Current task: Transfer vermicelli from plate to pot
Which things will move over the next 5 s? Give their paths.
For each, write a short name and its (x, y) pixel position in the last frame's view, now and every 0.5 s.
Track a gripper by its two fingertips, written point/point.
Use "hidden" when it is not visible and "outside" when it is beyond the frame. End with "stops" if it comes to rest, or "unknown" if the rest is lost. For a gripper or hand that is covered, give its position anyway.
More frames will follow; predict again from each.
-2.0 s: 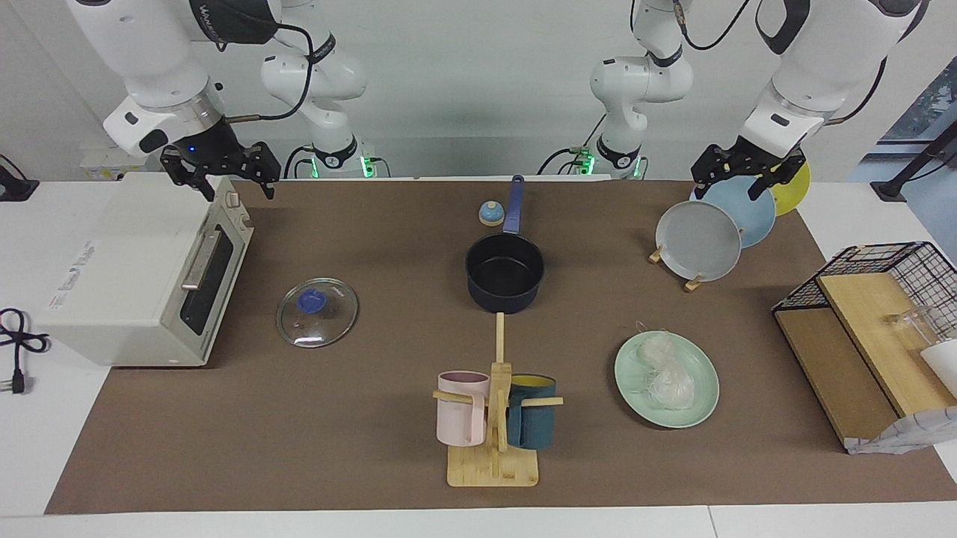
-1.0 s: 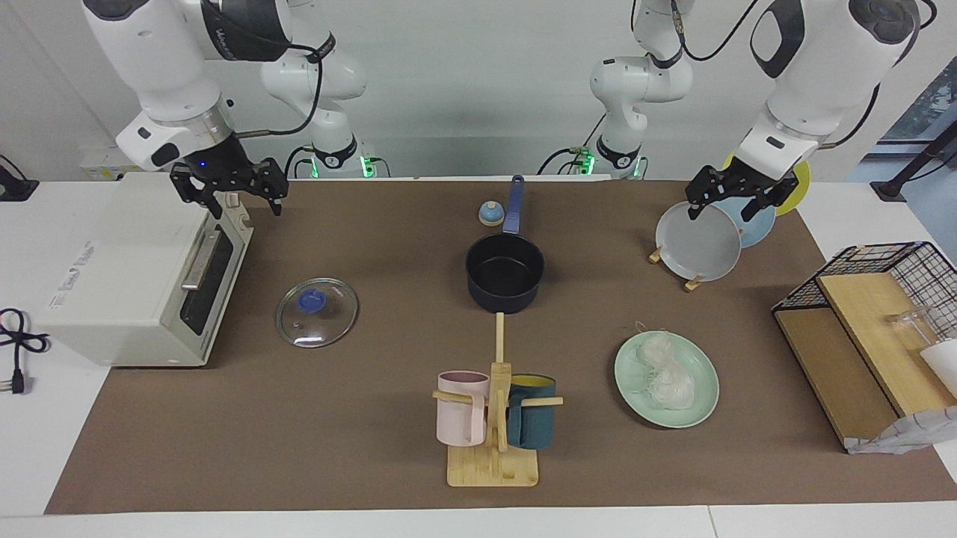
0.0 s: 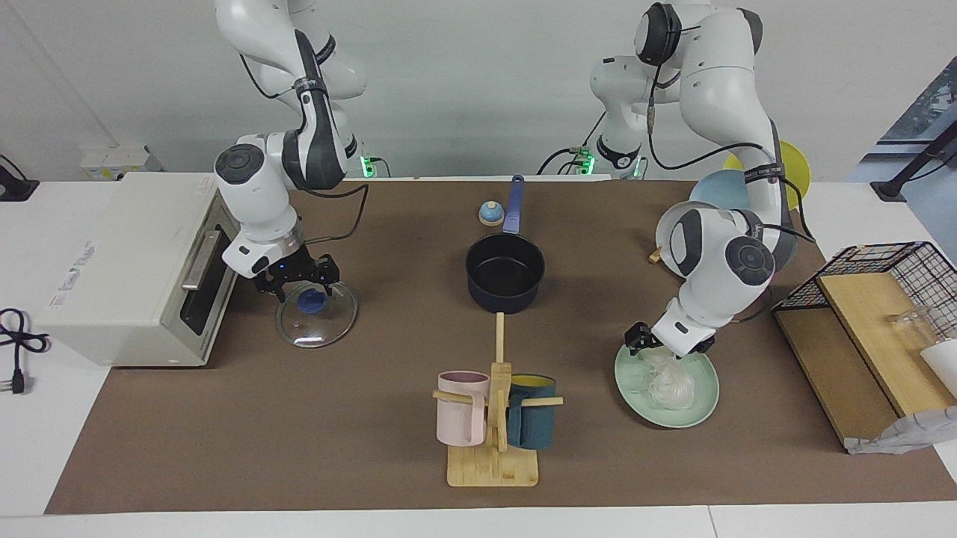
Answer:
white vermicelli bundle: (665, 372) (665, 373) (665, 369) (646, 308) (574, 243) (508, 241) (503, 262) (507, 270) stops
glass lid with blue knob: (317, 312) (317, 312) (317, 312) (317, 312) (317, 312) (317, 307) (325, 297) (348, 287) (407, 266) (477, 249) (492, 259)
robot's left gripper: (636, 354)/(678, 357) (643, 362)/(684, 367) (660, 364)/(671, 366) (655, 306)/(666, 308) (566, 213)/(577, 214) (496, 226)/(506, 227) (497, 252)/(507, 252) (497, 264)/(519, 265) (602, 257)/(646, 259) (677, 219)/(725, 218) (681, 197)/(730, 195)
robot's right gripper: (285, 299)/(328, 294) (288, 308)/(330, 298) (291, 310)/(332, 300) (296, 312)/(332, 302) (300, 312)/(328, 304) (298, 308)/(327, 300) (301, 294)/(332, 285) (329, 282)/(361, 273) (379, 266)/(410, 261) (476, 242)/(505, 240) (485, 258)/(513, 257)

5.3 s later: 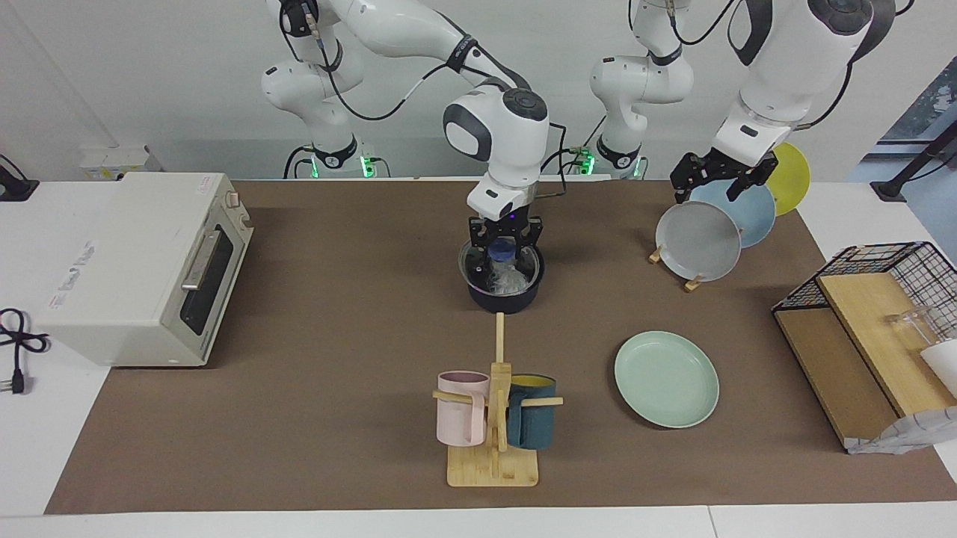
robot's right gripper: (486, 258)/(514, 258) (488, 257)/(516, 257) (491, 259)/(519, 259) (486, 259)/(522, 259) (429, 261)/(475, 264) (306, 229)/(359, 229) (226, 206)/(282, 204) (205, 206)/(261, 206) (200, 204)/(255, 204) (189, 198)/(243, 198) (196, 194)/(250, 192)

